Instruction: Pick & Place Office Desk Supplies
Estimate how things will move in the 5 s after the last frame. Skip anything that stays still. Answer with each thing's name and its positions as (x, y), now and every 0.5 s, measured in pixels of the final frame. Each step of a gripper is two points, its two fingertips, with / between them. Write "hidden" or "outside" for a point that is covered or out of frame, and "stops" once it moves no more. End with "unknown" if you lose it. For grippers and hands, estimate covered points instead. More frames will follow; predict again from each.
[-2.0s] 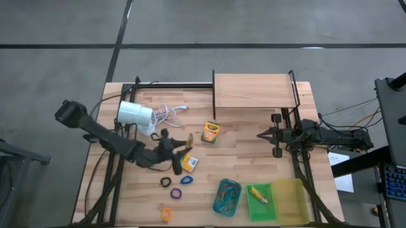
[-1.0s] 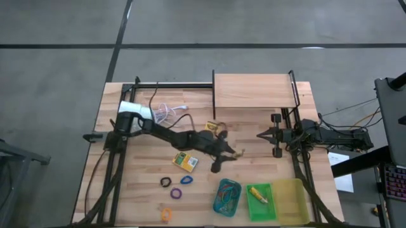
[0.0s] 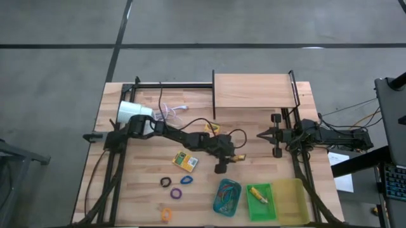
robot's left gripper: (236, 158)/(235, 162) (234, 158)/(234, 163) (235, 156)/(234, 164) (237, 151)/(235, 161) (207, 148)/(204, 158) (181, 143)/(178, 152) (171, 139)/(169, 149) (172, 140)/(170, 150) (173, 141)/(170, 151) stops

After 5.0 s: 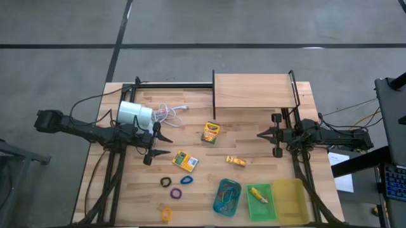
robot's left gripper: (173, 143)/(171, 153) (171, 147)/(169, 156) (167, 149)/(165, 158) stops
robot's right gripper: (257, 136)/(257, 136) (262, 132)/(262, 132) (255, 135)/(255, 135) (246, 140)/(246, 140) (243, 143)/(243, 143) (241, 147)/(241, 147) (236, 150)/(236, 148) (237, 158)/(238, 152) (236, 162)/(238, 153) (236, 165)/(237, 155) (235, 168)/(237, 157)

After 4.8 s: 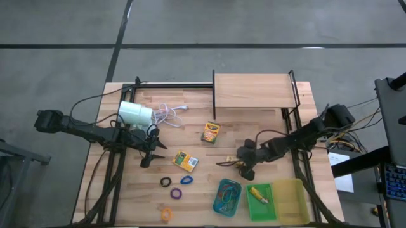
yellow glue stick: (235, 161) (235, 161) (235, 162) (235, 162) (239, 164) (244, 169) (256, 189) (260, 201) (259, 203) stops
robot's right gripper: (236, 168)/(237, 157) (236, 167)/(237, 158) (236, 165)/(237, 160) (235, 165)/(236, 160) (239, 159)/(240, 155) (246, 174)/(248, 171) (258, 197)/(262, 193) (263, 207)/(268, 204) (261, 208)/(265, 204) (258, 209)/(266, 203) (256, 208)/(263, 202)

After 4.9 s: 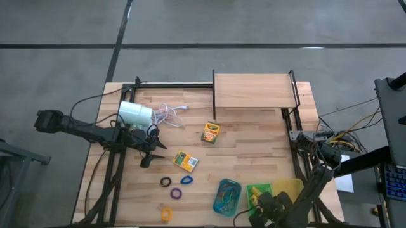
robot's right gripper: (257, 209)/(265, 203) (250, 190)/(257, 181) (240, 167)/(245, 157) (221, 160)/(222, 150) (204, 160)/(205, 151) (188, 165)/(190, 157) (190, 164)/(191, 159) (190, 164)/(192, 159) (190, 164)/(192, 159) stops

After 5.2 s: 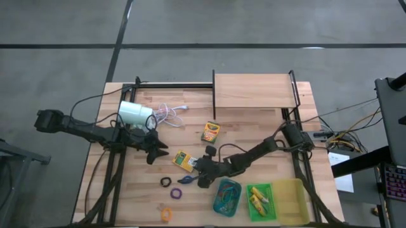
robot's left gripper: (168, 148)/(169, 154) (168, 148)/(169, 154) (167, 149)/(168, 154) (166, 151)/(169, 154) (172, 153)/(175, 157) (173, 155)/(177, 159) (173, 156)/(176, 160) (173, 156)/(176, 160) (174, 157)/(176, 161) stops

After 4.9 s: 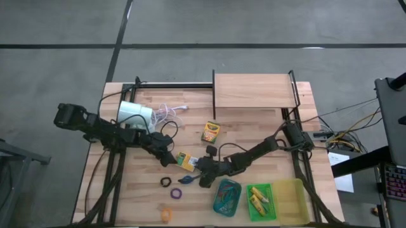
robot's right gripper: (195, 167)/(195, 165) (195, 167)/(196, 165) (195, 167)/(195, 165) (195, 167)/(195, 165) (195, 167)/(195, 165) (195, 167)/(195, 165) (195, 167)/(195, 165) (195, 167)/(195, 165) (195, 167)/(195, 165) (194, 169)/(194, 167) (205, 159)/(205, 157)

